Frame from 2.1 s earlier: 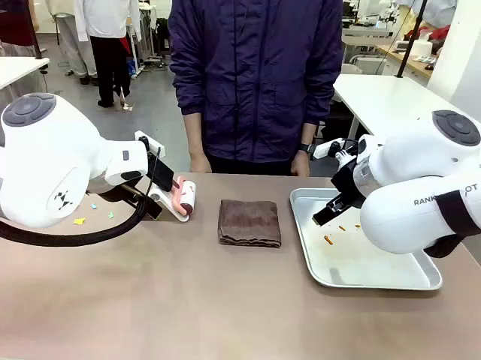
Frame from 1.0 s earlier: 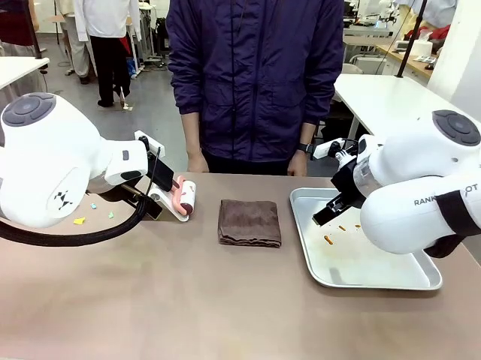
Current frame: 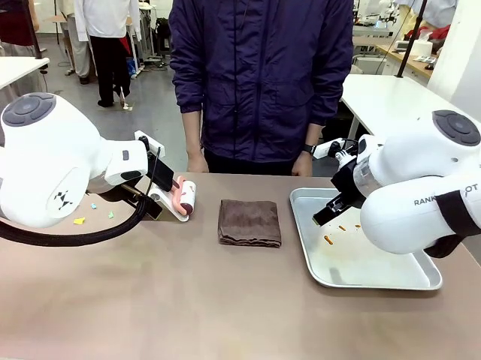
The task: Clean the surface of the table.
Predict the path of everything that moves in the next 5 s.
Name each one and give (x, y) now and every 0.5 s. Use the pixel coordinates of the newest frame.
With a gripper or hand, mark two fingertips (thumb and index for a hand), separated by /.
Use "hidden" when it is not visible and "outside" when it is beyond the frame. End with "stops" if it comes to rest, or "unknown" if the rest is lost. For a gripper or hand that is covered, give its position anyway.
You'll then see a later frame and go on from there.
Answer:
robot's left gripper: (157, 217)/(130, 200) (158, 219)/(133, 205) (92, 201)/(73, 207) outside outside outside (42, 159)/(31, 186) (137, 148)/(112, 176) (145, 160)/(116, 182) (147, 159)/(118, 182) (146, 152)/(115, 171)
robot's right gripper: (339, 203)/(314, 220) (348, 216)/(321, 223) (382, 229)/(368, 213) (452, 239)/(455, 209) (479, 253)/outside (474, 253)/(477, 221) (442, 207)/(427, 184) (338, 204)/(311, 189) (313, 218)/(284, 203) (313, 219)/(284, 204) (285, 207)/(255, 199)

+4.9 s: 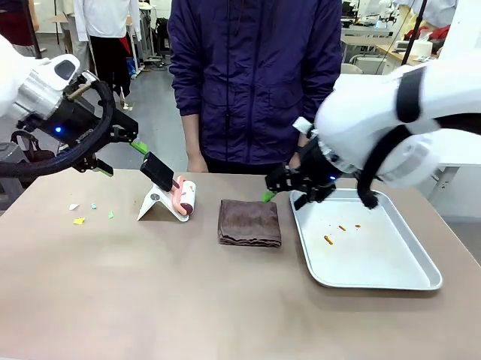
pink lint roller with black handle: (171, 185) (171, 185) (171, 185) (171, 185) (171, 185) (171, 185) (171, 185) (172, 185) (172, 185) (173, 182) (174, 169)
robot's left gripper: (146, 152)/(115, 173) (150, 154)/(120, 173) (158, 147)/(132, 167) (164, 155)/(140, 173) (168, 156)/(144, 173) (167, 158)/(144, 175) (167, 159)/(144, 175) (162, 168)/(157, 172) (163, 168)/(157, 172) (163, 166)/(157, 170) (167, 152)/(163, 157)
robot's right gripper: (294, 209)/(264, 199) (271, 213)/(240, 209) (271, 217)/(239, 215) (272, 217)/(240, 213) (274, 220)/(242, 215) (281, 220)/(250, 219) (281, 223)/(250, 222) (272, 224)/(250, 222) (262, 223)/(255, 222) (260, 223)/(257, 222) (267, 220)/(264, 219)

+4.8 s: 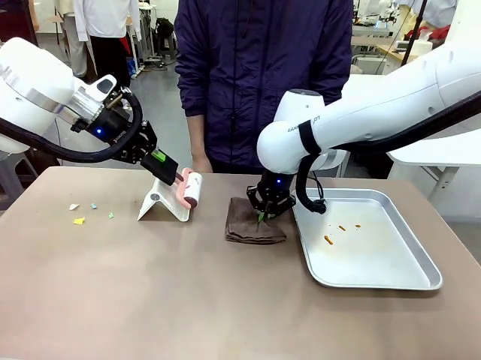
pink lint roller with black handle: (174, 178) (173, 157) (98, 138) (9, 192) (4, 189) (0, 185) (0, 186) (0, 186) (0, 186) (0, 187) (1, 199)
brown cloth: (253, 221) (258, 214) (258, 182) (368, 202) (388, 204) (407, 205) stops
hand on the left: (211, 175)/(204, 184) (211, 175)/(204, 184) (212, 175)/(205, 184) (213, 176)/(206, 184) (212, 176)/(206, 184) (212, 175)/(205, 184) (211, 174)/(204, 183) (180, 134)/(166, 134) (146, 153)/(112, 160) stops
robot's left gripper: (165, 160)/(159, 165) (157, 140)/(153, 147) (69, 121)/(71, 132) outside outside outside outside outside outside outside outside
robot's right gripper: (264, 222)/(261, 221) (259, 205)/(257, 203) (270, 174)/(269, 171) (376, 191)/(379, 187) (419, 194)/(422, 190) stops

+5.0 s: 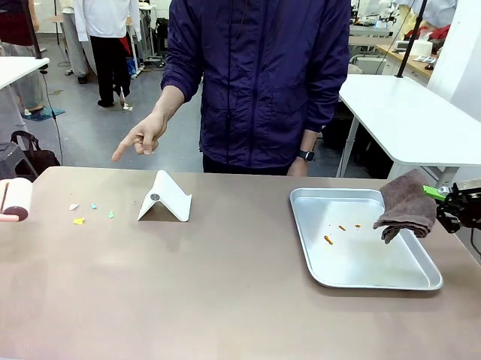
pink lint roller with black handle: (1, 199) (21, 201) (32, 204) (44, 203) (67, 198) (87, 194) (93, 193) (41, 193) (0, 198) hidden hidden
yellow paper scrap: (79, 220) (79, 220) (79, 220) (79, 220) (99, 209) (114, 200) hidden hidden (7, 209) hidden hidden
blue paper scrap: (93, 205) (93, 205) (93, 205) (93, 205) hidden hidden (107, 184) hidden hidden hidden hidden
hand on the left: (147, 153)/(113, 160) (147, 155)/(114, 161) (144, 155)/(111, 162) (160, 154)/(147, 161) (166, 170)/(156, 177) (171, 185)/(166, 192) (175, 186)/(170, 193) (184, 181)/(177, 189) (195, 178)/(188, 186) (211, 178)/(204, 186) (212, 177)/(205, 186)
hand on the right: (288, 178)/(295, 187) (287, 178)/(294, 187) (283, 178)/(290, 186) (277, 177)/(285, 185) (281, 179)/(288, 186) (283, 182)/(290, 190) (284, 182)/(291, 189) (281, 180)/(288, 188) (287, 179)/(294, 187) (297, 180)/(304, 188) (298, 180)/(305, 188)
robot's left gripper: outside outside outside (16, 195)/(12, 202) (43, 189)/(39, 196) (68, 185)/(64, 191) (73, 184)/(69, 190) (19, 171)/(18, 179) outside outside outside

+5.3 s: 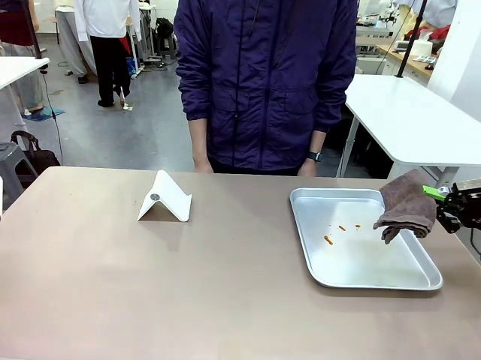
brown cloth: (407, 205) (402, 203) (380, 193) (374, 210) (366, 224) (349, 229) (337, 234) (330, 237) (341, 229) (352, 225) (367, 217)
robot's right gripper: (418, 194)/(421, 191) (413, 196)/(415, 192) (386, 185)/(386, 182) (390, 204)/(388, 202) (371, 220)/(369, 218) (351, 225)/(349, 223) (326, 233)/(324, 232) (323, 236)/(321, 235) (342, 229)/(340, 227) (353, 225)/(351, 223) (353, 217)/(352, 215)

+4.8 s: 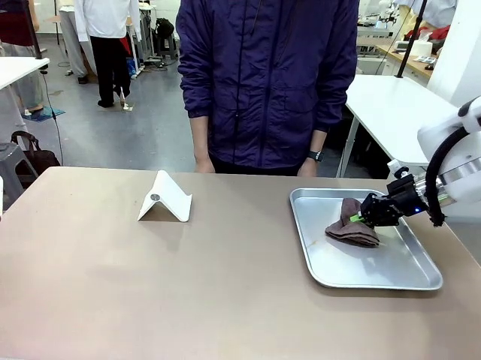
brown cloth: (352, 224) (389, 207) (419, 203) (436, 218) (443, 224) (403, 215) (337, 218) (331, 222) (324, 227) (318, 231) (339, 225)
robot's right gripper: (352, 224)/(351, 222) (380, 194)/(381, 190) (433, 193)/(436, 189) (454, 211)/(457, 207) (453, 212)/(456, 208) (406, 204)/(408, 200) (344, 209)/(344, 207) (320, 221)/(320, 218) (312, 231)/(310, 229) (318, 230)/(316, 229) (339, 224)/(337, 222)

